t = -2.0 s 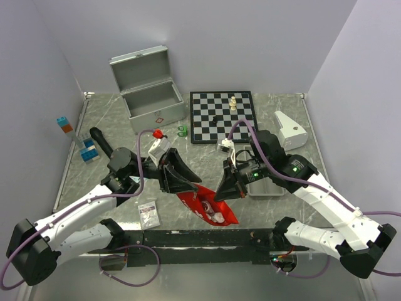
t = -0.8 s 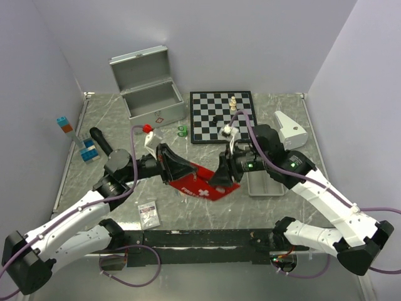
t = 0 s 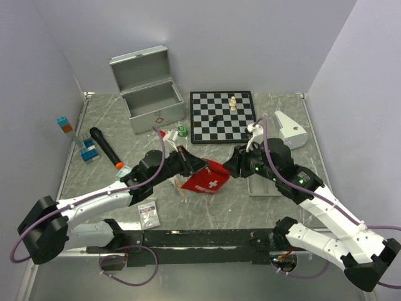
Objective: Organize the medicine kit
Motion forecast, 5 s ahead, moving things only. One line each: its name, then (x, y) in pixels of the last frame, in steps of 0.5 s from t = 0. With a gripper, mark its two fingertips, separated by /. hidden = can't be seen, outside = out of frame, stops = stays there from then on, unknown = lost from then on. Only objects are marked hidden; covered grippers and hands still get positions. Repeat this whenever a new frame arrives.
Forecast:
red first aid pouch: (206, 177) (203, 187) (203, 189) (201, 188) (200, 186) (199, 186) (199, 186) (200, 187) stops
robot's left gripper: (208, 161)/(208, 161) (190, 169)/(190, 169) (187, 172)/(187, 172) (186, 169)/(186, 169) (189, 168)/(189, 168) (190, 169)/(190, 169) (191, 170)/(191, 170) (193, 170)/(193, 170) (200, 172)/(200, 172) (203, 172)/(203, 172) (203, 171)/(203, 171)
robot's right gripper: (223, 165)/(231, 162) (221, 175)/(222, 175) (207, 182)/(207, 182) (204, 169)/(207, 168) (190, 180)/(197, 176) (190, 176)/(197, 172) (193, 174)/(193, 174) (195, 176)/(199, 173) (196, 181)/(201, 177) (199, 178)/(200, 177) (203, 176)/(203, 176)

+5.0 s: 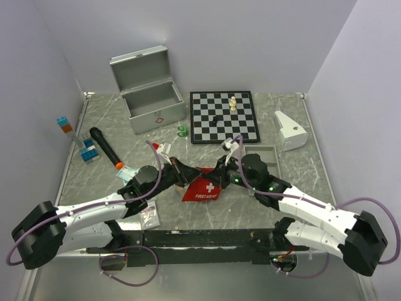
red first aid pouch: (202, 185) (202, 177) (206, 169) (207, 167) (206, 166) (210, 167) (208, 165) (204, 168) (184, 150) (158, 109) (160, 83)
robot's left gripper: (203, 170)/(203, 170) (206, 165)/(206, 165) (213, 155)/(213, 155) (214, 158)/(214, 158) (213, 158)/(213, 158) (211, 157)/(211, 157) (205, 156)/(205, 156) (195, 159)/(195, 159) (180, 139)/(180, 139) (155, 85)/(155, 85) (155, 61)/(155, 61)
robot's right gripper: (203, 175)/(203, 175) (205, 180)/(208, 177) (206, 172)/(211, 165) (206, 170)/(211, 162) (206, 165)/(207, 164) (208, 166)/(208, 166) (217, 162)/(217, 162) (229, 156)/(229, 156) (224, 160)/(234, 157) (222, 166)/(231, 162) (221, 170)/(230, 167)

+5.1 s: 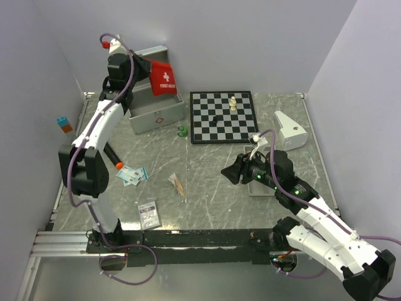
red first aid pouch: (162, 78) (156, 101) (155, 105) (155, 105) (155, 108) (150, 118) (145, 127) stops
silver metal medicine case: (148, 91) (148, 91) (148, 91) (149, 91) (148, 93) (141, 102) (135, 110) stops
grey divided tray: (264, 171) (264, 171) (264, 171) (264, 171) (264, 171) (264, 171) (264, 171) (264, 171) (263, 171) (256, 170) (253, 170)
robot's left gripper: (150, 63)/(150, 63) (133, 104)/(146, 93) (141, 91)/(158, 82) (145, 99)/(163, 93) (135, 114)/(153, 110) (124, 130)/(142, 124) (113, 127)/(133, 118) (164, 153)/(183, 150) (174, 176)/(192, 175) (165, 178)/(182, 175) (161, 187)/(180, 181)
robot's right gripper: (221, 171)/(230, 167) (220, 171)/(229, 168) (219, 171)/(228, 168) (220, 172)/(229, 168) (220, 172)/(229, 168) (220, 172)/(228, 168) (222, 169)/(232, 166) (246, 167)/(258, 169) (245, 172)/(248, 172) (225, 176)/(225, 176) (208, 179)/(216, 175)

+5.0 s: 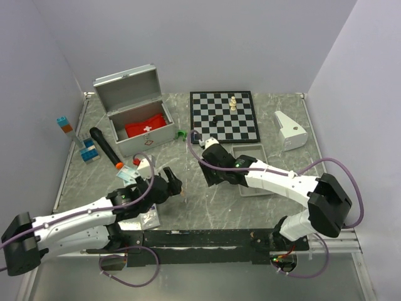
bag of cotton swabs: (178, 187) (178, 186) (179, 184) (224, 161) (243, 176) (242, 179) (242, 179) hidden hidden hidden hidden
clear bag of white pads: (148, 214) (148, 214) (148, 214) (148, 214) (148, 214) (148, 214) (148, 214) (148, 214) (148, 214) (151, 214) (162, 208)
robot's left gripper: (161, 187)/(180, 181) (166, 188)/(181, 182) (178, 181)/(178, 181) (231, 160)/(232, 160) (246, 170)/(247, 170) (239, 175)/(250, 173) (195, 165)/(208, 160) (144, 212)/(163, 200) (137, 217)/(156, 204) (137, 221)/(157, 209) (155, 211)/(164, 208)
robot's right gripper: (208, 179)/(216, 175) (215, 171)/(225, 168) (226, 172)/(235, 169) (239, 169)/(249, 167) (245, 169)/(256, 168) (246, 170)/(256, 169) (238, 172)/(248, 171) (227, 179)/(236, 176) (225, 182)/(234, 180) (226, 183)/(235, 180) (229, 183)/(238, 181)

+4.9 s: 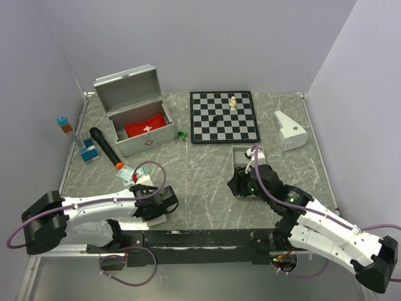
clear bag of white pads: (154, 213) (230, 165) (250, 170) (254, 175) (258, 176) (260, 177) (260, 177) (260, 177) (256, 174) (251, 160) (252, 155)
robot's left gripper: (150, 214)/(160, 210) (217, 169)/(227, 168) (246, 168)/(255, 167) (253, 175)/(265, 172) (250, 177)/(267, 173) (226, 170)/(243, 165) (186, 183)/(202, 176) (181, 181)/(195, 173) (182, 181)/(196, 174) (183, 182)/(197, 175) (181, 179)/(194, 172)
robot's right gripper: (228, 183)/(238, 181) (242, 177)/(252, 175) (253, 180)/(263, 179) (254, 180)/(264, 179) (254, 180)/(264, 179) (260, 175)/(271, 177) (258, 170)/(272, 175) (258, 169)/(271, 176) (261, 174)/(261, 174) (256, 160)/(256, 160) (258, 157)/(258, 157)

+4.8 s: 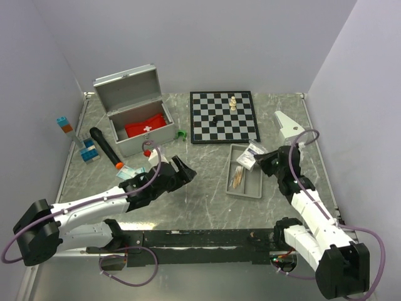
teal and white sachets: (132, 176) (132, 176) (132, 176) (132, 176) (132, 176) (132, 176) hidden hidden (133, 176) (136, 175) (143, 174)
robot's left gripper: (182, 179)/(195, 172) (178, 179)/(191, 172) (177, 179)/(190, 171) (175, 179)/(189, 171) (177, 180)/(191, 173) (169, 176)/(184, 167) (147, 178)/(163, 165) (131, 188)/(145, 171) (129, 187)/(141, 169) (132, 182)/(140, 172) (142, 178)/(142, 178)
robot's right gripper: (256, 157)/(256, 157) (258, 157)/(258, 157) (253, 155)/(253, 157) (247, 141)/(250, 150) (252, 147)/(255, 149) (247, 153)/(248, 154) (248, 146)/(254, 150) (229, 157)/(236, 158) (227, 165)/(234, 166) (228, 163)/(234, 164) (229, 162)/(235, 163)

